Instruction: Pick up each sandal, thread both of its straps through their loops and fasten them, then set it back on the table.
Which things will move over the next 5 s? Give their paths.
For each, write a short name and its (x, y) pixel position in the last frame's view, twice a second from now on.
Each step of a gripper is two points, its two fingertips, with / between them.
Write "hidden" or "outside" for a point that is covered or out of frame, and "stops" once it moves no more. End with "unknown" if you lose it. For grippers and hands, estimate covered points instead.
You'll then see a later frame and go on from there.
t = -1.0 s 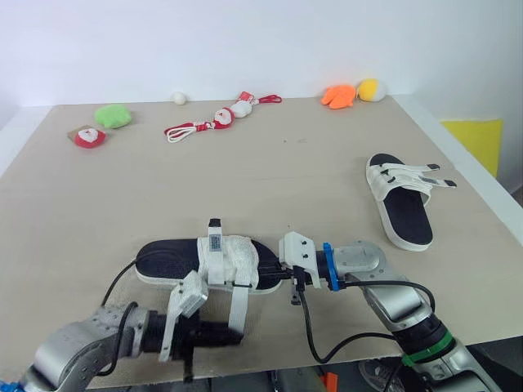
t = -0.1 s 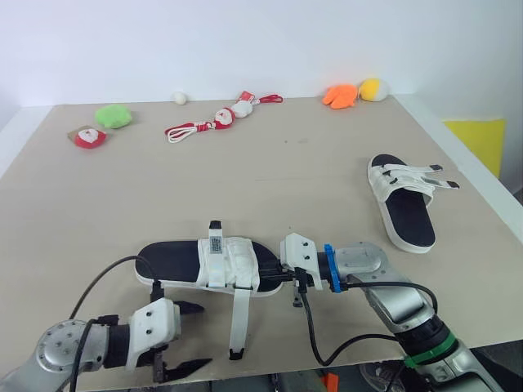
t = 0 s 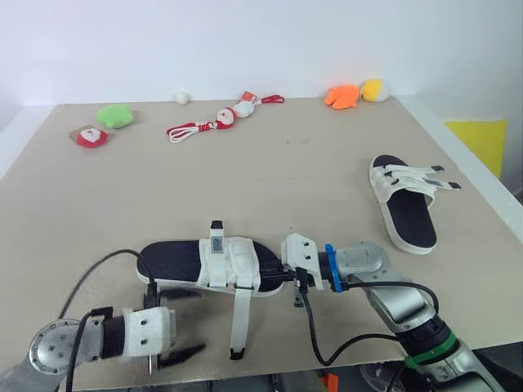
white and black sandal: (211, 265) (217, 258) (218, 258) (218, 257) (216, 257) stops
left gripper: (202, 294)/(207, 345) (224, 279)/(217, 314) (232, 307)/(228, 324) (242, 313)/(239, 319) (248, 270)/(247, 276) (246, 236)/(249, 239) (250, 233)/(253, 236) (252, 231)/(254, 233) (251, 229)/(253, 231) (248, 224)/(251, 229) (241, 211)/(247, 228)

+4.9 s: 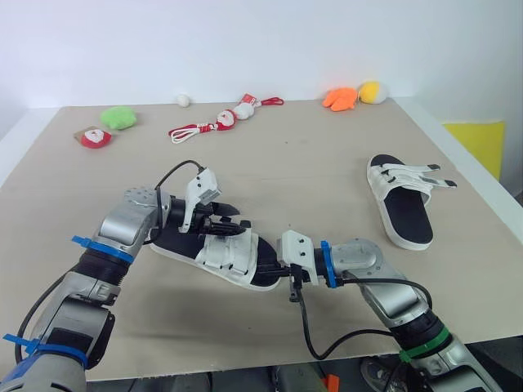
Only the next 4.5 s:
white and black sandal: (215, 253) (214, 254) (214, 254) (216, 254) (220, 253) (221, 252) (217, 240) (180, 223) (125, 209) (92, 201)
left gripper: (240, 213)/(246, 229) (243, 200)/(253, 224) (244, 201)/(250, 229) (229, 177)/(238, 211) (210, 169)/(215, 207) (228, 211)/(218, 242) (238, 214)/(228, 231) (200, 202)/(194, 211) (140, 184)/(136, 192) (105, 173)/(101, 181)
right gripper: (256, 269)/(260, 275) (256, 270)/(260, 276) (255, 270)/(260, 276) (260, 267)/(264, 263) (283, 234)/(287, 209) (303, 198)/(307, 162) (296, 201)/(301, 161) (286, 194)/(295, 155) (271, 187)/(283, 150) (262, 183)/(276, 146)

